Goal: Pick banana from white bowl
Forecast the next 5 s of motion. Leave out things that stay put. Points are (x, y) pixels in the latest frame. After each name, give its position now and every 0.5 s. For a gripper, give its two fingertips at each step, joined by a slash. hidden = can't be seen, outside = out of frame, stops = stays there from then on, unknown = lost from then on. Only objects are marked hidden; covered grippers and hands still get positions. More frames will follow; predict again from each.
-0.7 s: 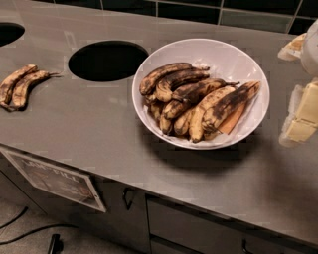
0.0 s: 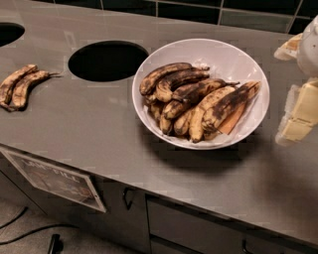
robot gripper: (275, 56)/(280, 142) (259, 59)/(267, 143) (246, 62)/(259, 145) (238, 64)/(255, 146) (235, 64)/(255, 146) (229, 63)/(256, 145) (224, 64)/(256, 144) (219, 65)/(253, 143) (216, 70)/(249, 140) (215, 76)/(244, 137) (215, 78)/(242, 135)

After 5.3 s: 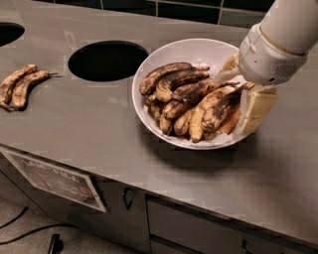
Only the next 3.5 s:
overripe brown banana: (230, 105) (230, 105) (230, 105) (230, 105) (230, 105) (229, 105) (229, 104) (227, 99)
robot gripper: (215, 82)/(239, 136) (214, 85)/(236, 137) (214, 87)/(236, 136) (215, 94)/(229, 126) (216, 98)/(226, 122) (217, 99)/(226, 122) (218, 100)/(226, 120) (218, 96)/(226, 116)

